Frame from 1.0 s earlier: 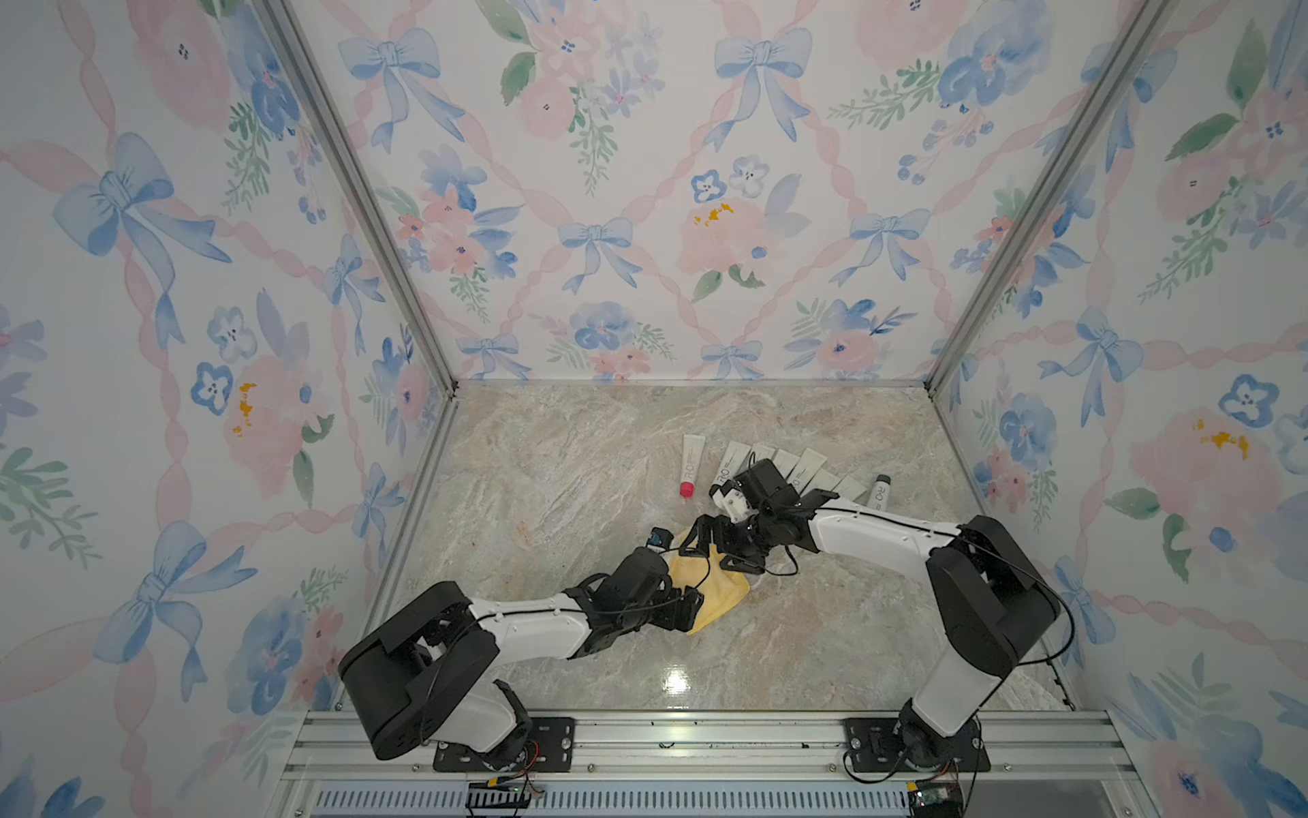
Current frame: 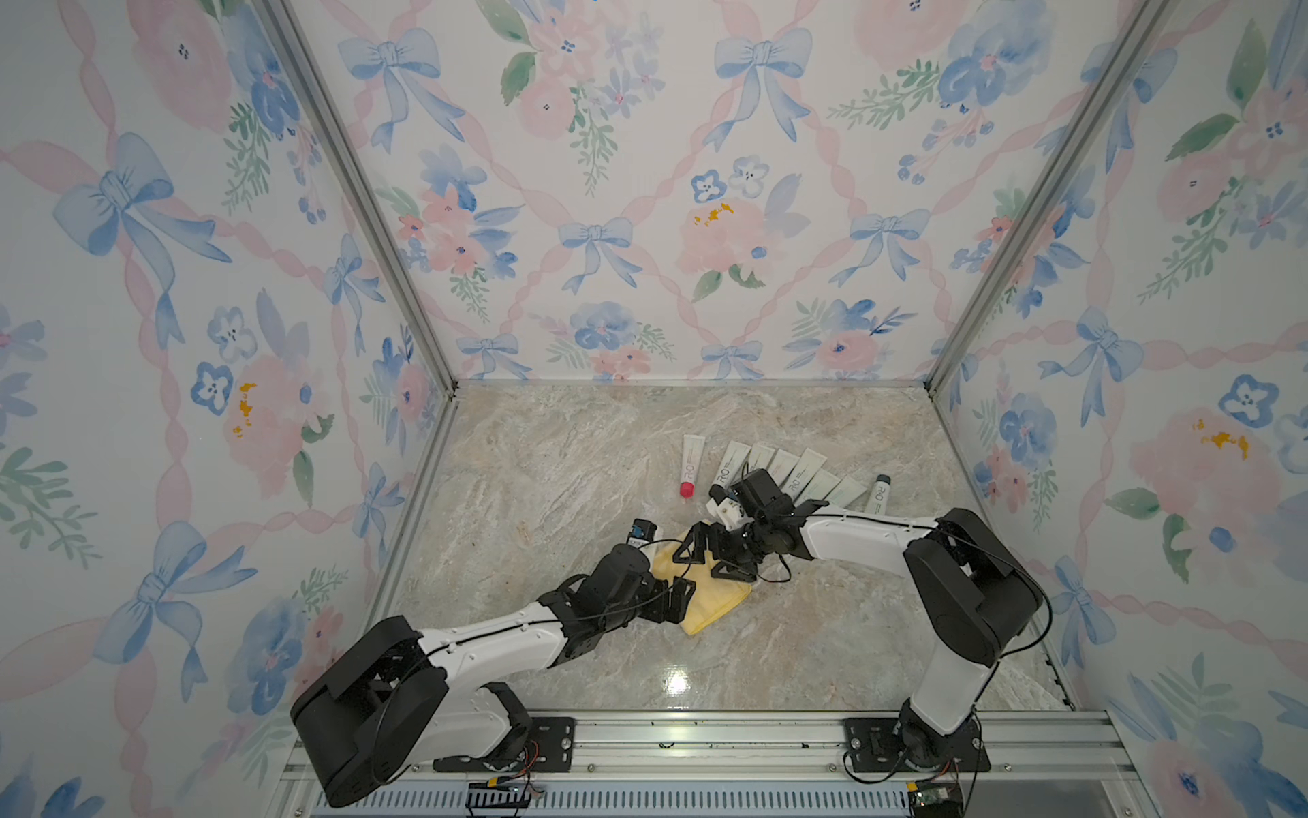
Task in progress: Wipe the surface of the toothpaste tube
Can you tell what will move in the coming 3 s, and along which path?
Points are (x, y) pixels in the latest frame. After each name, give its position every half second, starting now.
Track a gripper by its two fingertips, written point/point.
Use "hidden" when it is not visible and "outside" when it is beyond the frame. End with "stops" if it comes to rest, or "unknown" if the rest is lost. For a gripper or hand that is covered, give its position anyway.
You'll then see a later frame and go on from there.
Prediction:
robot's left gripper: (650, 575)/(694, 586) (621, 550)/(669, 555) (582, 484)/(635, 479) (517, 500)/(570, 494) (499, 502)/(551, 495) stops
robot's right gripper: (677, 558)/(712, 573) (694, 551)/(729, 566) (774, 513)/(815, 510) (853, 500)/(906, 509) (866, 507)/(919, 518) (849, 478)/(900, 484) (843, 483)/(894, 487)

